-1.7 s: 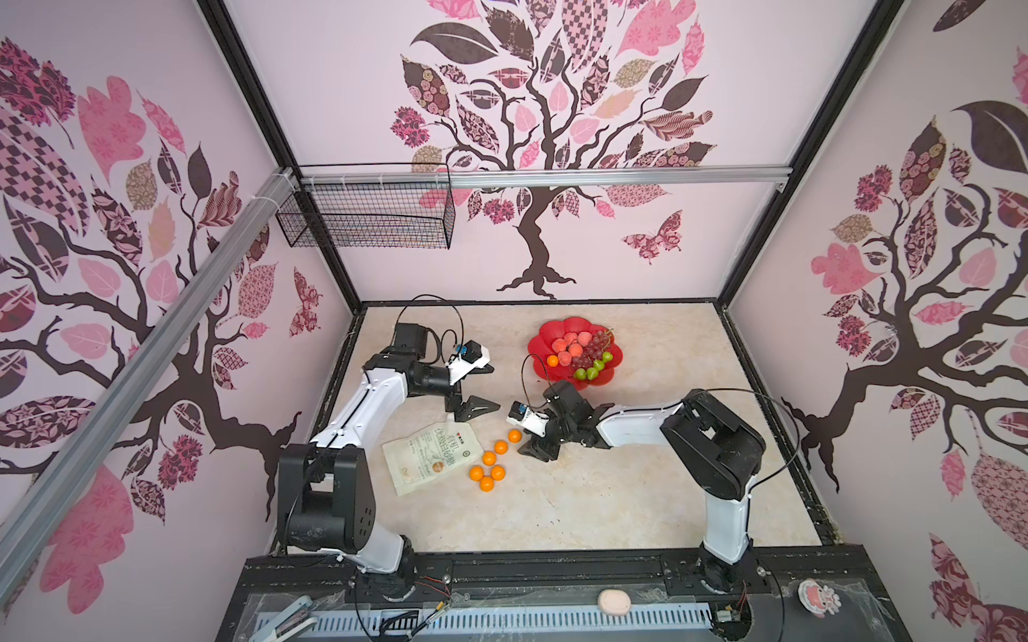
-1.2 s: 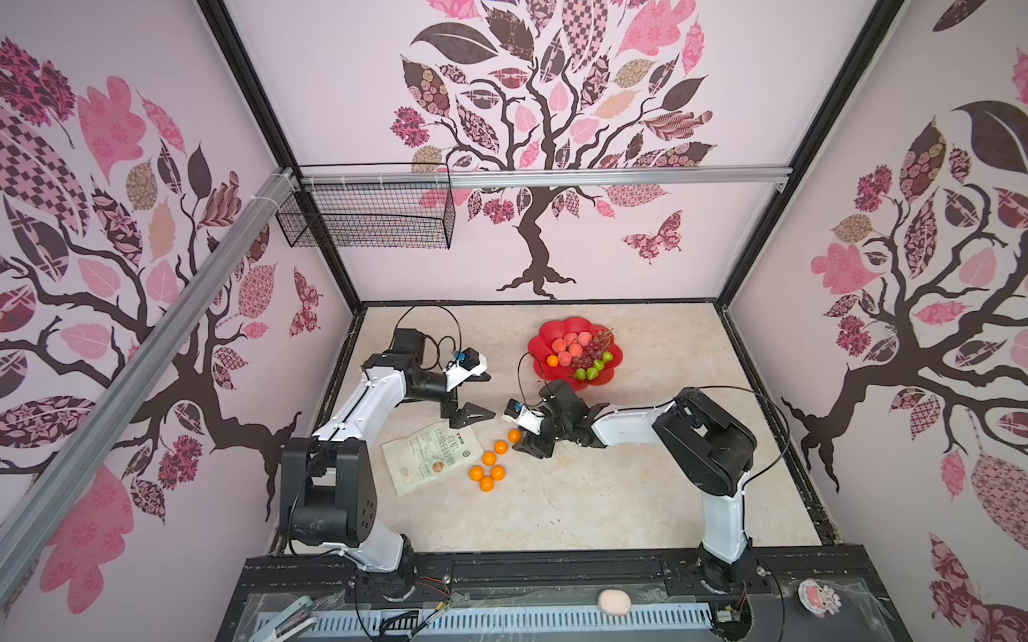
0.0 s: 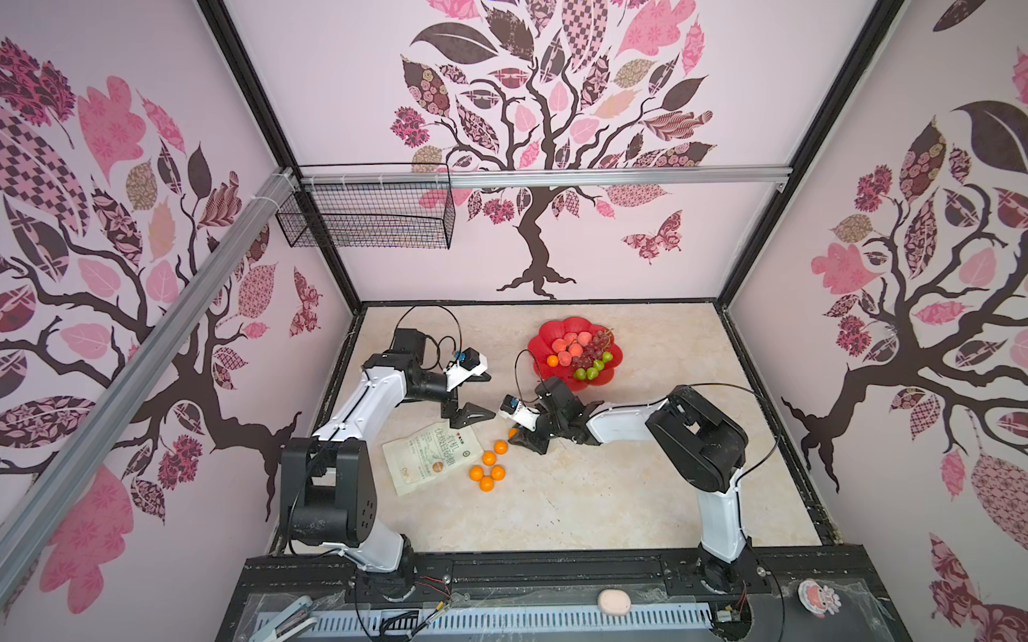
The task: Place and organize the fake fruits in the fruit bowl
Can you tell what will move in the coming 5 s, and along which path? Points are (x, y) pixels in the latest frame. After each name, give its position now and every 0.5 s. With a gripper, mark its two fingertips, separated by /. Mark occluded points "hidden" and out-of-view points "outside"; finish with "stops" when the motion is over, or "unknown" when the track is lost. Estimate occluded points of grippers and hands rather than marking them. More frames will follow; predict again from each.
small orange fruit: (514, 433) (529, 413) (548, 391) (566, 374) hidden hidden hidden hidden hidden (564, 371) hidden
robot's left gripper: (490, 379)/(493, 415) (490, 372)/(495, 407) (512, 366)/(522, 397) (508, 354)/(529, 377) (511, 362)/(535, 379) (508, 360)/(534, 374) (507, 361)/(533, 376) (506, 362)/(532, 376) (503, 361)/(530, 377) (510, 367)/(523, 397) (476, 367)/(485, 399)
robot's right gripper: (510, 443)/(513, 432) (516, 428)/(520, 419) (541, 394)/(547, 388) (559, 376)/(567, 372) (559, 362)/(568, 360) (554, 366)/(563, 365) (555, 369)/(564, 369) (553, 370)/(566, 369) (561, 363)/(575, 362) (559, 374)/(575, 372) (512, 415)/(528, 410)

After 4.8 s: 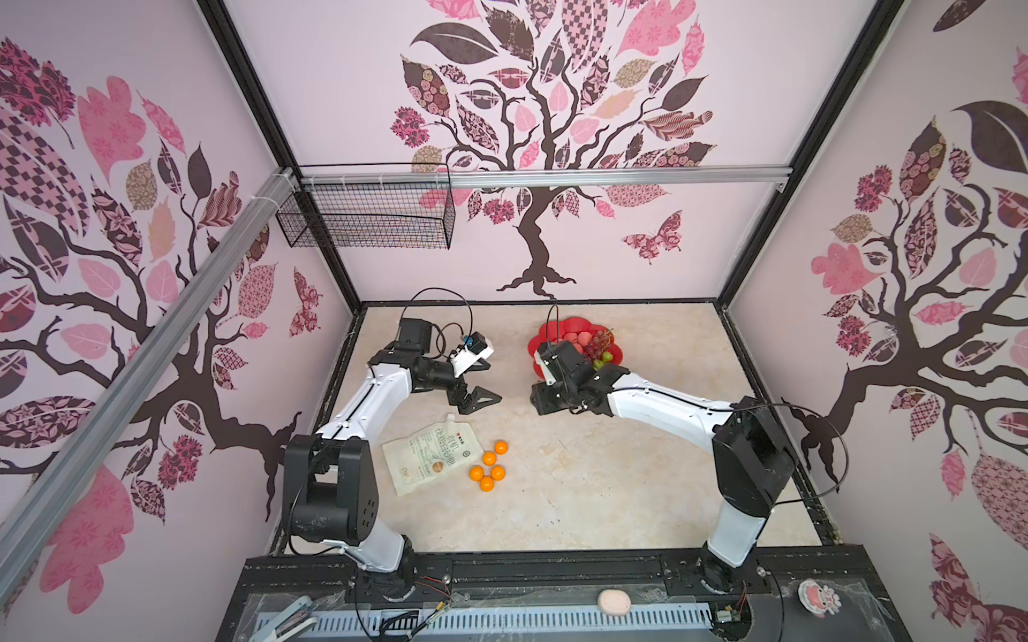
robot's left gripper: (489, 367)/(500, 399) (472, 375)/(479, 410) (471, 384)/(475, 421) (472, 385)/(476, 421) (472, 384)/(476, 420) (472, 384)/(476, 420) (475, 378)/(480, 414) (499, 373)/(505, 405) (525, 375)/(537, 406) (530, 370)/(548, 398) (524, 373)/(546, 399)
robot's right gripper: (531, 400)/(547, 396) (498, 431)/(514, 426) (494, 447)/(511, 441) (495, 451)/(511, 445) (497, 452)/(510, 447) (499, 451)/(509, 447) (504, 445)/(514, 441) (535, 407)/(546, 406) (566, 383)/(576, 384) (568, 364)/(578, 365) (569, 372)/(579, 373)

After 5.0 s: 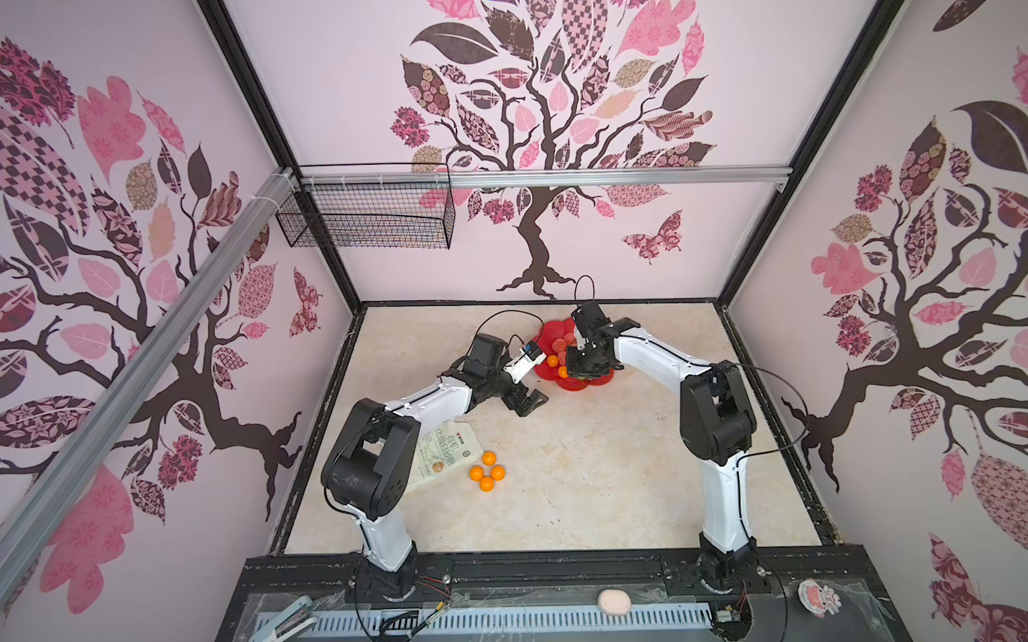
robot's left gripper: (524, 373)/(546, 399) (523, 375)/(545, 400) (523, 377)/(544, 403) (530, 391)/(541, 422) (516, 381)/(525, 413) (489, 389)/(510, 422) (458, 419)/(484, 452) (447, 433)/(474, 465) stops
robot's right gripper: (569, 372)/(579, 373) (567, 377)/(578, 377) (566, 376)/(580, 377) (571, 371)/(585, 371) (549, 395)/(564, 394) (514, 426)/(529, 423) (493, 451)/(507, 446) (483, 460)/(498, 454) stops

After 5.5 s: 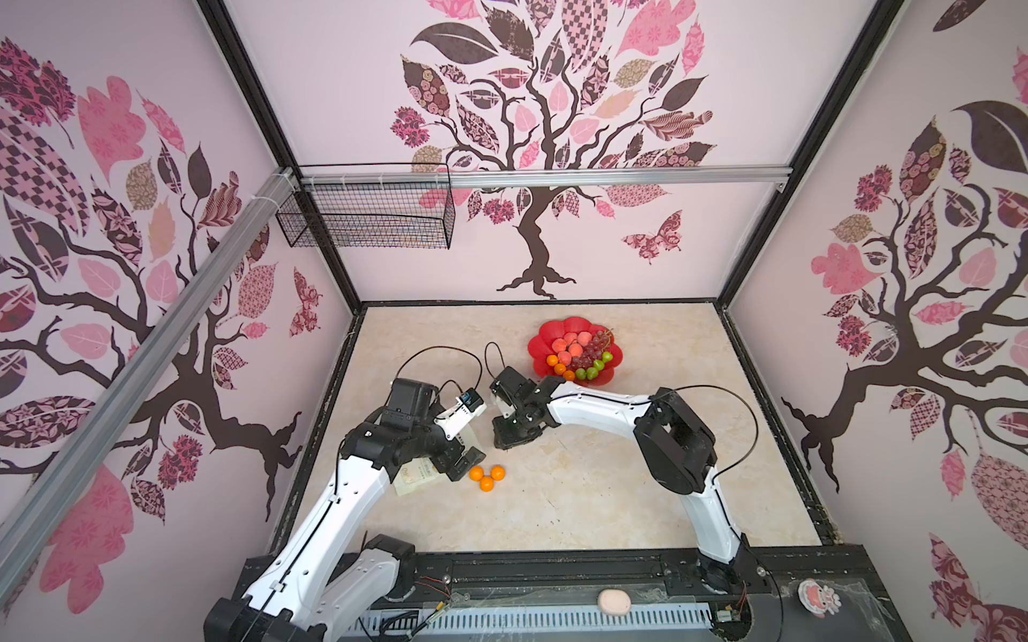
robot's left gripper: (457, 425)/(483, 458) (475, 403)/(503, 433) (489, 378)/(520, 401) (503, 363)/(532, 385) (495, 352)/(526, 369) (498, 354)/(528, 370) (498, 355)/(527, 371) (497, 357)/(526, 376) (476, 365)/(511, 381) (458, 400)/(496, 412) (451, 425)/(490, 429)
robot's right gripper: (496, 445)/(508, 442) (526, 403)/(537, 403) (552, 369)/(563, 370) (548, 352)/(559, 353) (544, 358)/(555, 358) (542, 364)/(554, 364) (540, 361)/(554, 361) (544, 359)/(559, 359) (548, 378)/(563, 378) (520, 419)/(534, 416) (501, 444)/(516, 439)

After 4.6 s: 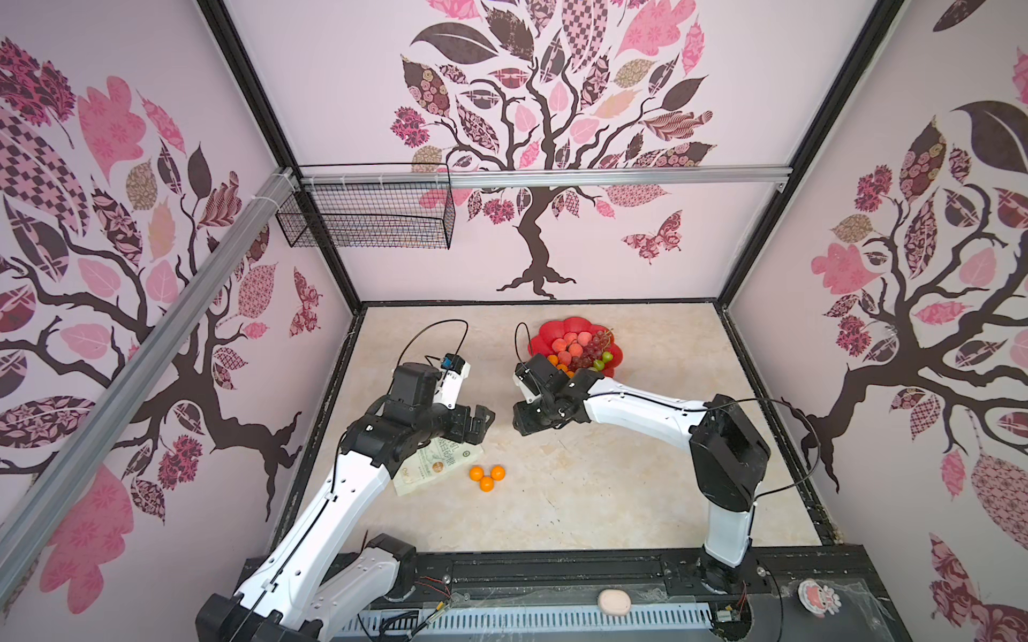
robot's left gripper: (455, 406)/(494, 417) (450, 426)/(489, 429) (446, 451)/(483, 443) (446, 451)/(483, 442) (445, 451)/(482, 441) (445, 451)/(482, 441) (445, 451)/(482, 441) (448, 448)/(485, 439) (461, 441)/(497, 435) (482, 413)/(517, 410) (500, 392)/(534, 391)
robot's right gripper: (515, 425)/(530, 421) (499, 451)/(514, 445) (495, 470)/(510, 464) (492, 474)/(507, 467) (492, 475)/(507, 469) (493, 478)/(507, 472) (494, 476)/(506, 471) (494, 475)/(506, 470) (511, 448)/(522, 446) (540, 411)/(550, 411) (554, 373)/(565, 375)

